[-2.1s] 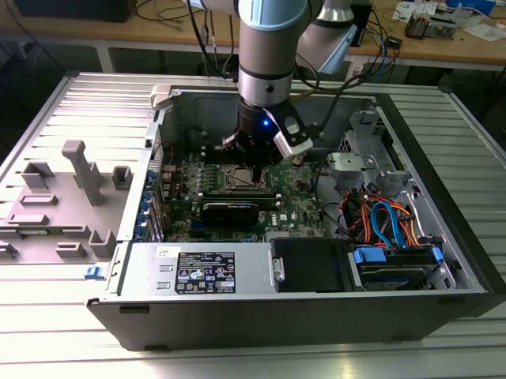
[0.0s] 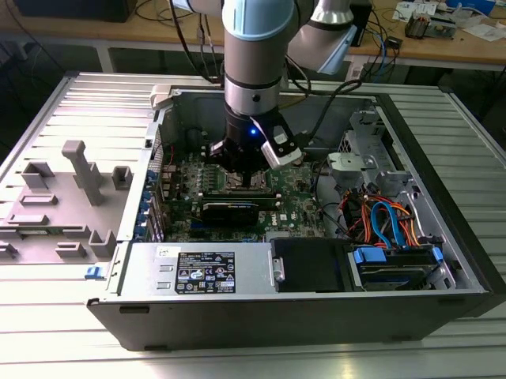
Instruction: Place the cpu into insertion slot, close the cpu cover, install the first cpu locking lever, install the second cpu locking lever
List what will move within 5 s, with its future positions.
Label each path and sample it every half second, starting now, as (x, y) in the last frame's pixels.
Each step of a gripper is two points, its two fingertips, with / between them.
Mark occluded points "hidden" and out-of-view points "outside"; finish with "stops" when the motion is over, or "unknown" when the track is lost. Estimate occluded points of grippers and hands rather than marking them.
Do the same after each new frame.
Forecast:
gripper: (246, 183)/(246, 183) (242, 186)/(242, 186) (239, 186)/(238, 186) (236, 189)/(236, 189) stops

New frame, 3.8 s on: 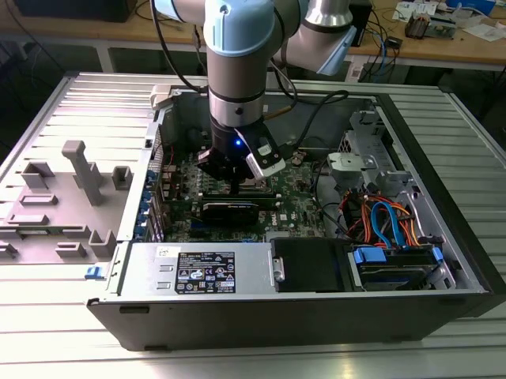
gripper: (235, 190)/(235, 190) (233, 189)/(233, 189) (233, 188)/(233, 188) (232, 187)/(231, 187) (230, 188)/(229, 188) (228, 189)/(228, 189) (227, 189)/(226, 189) stops

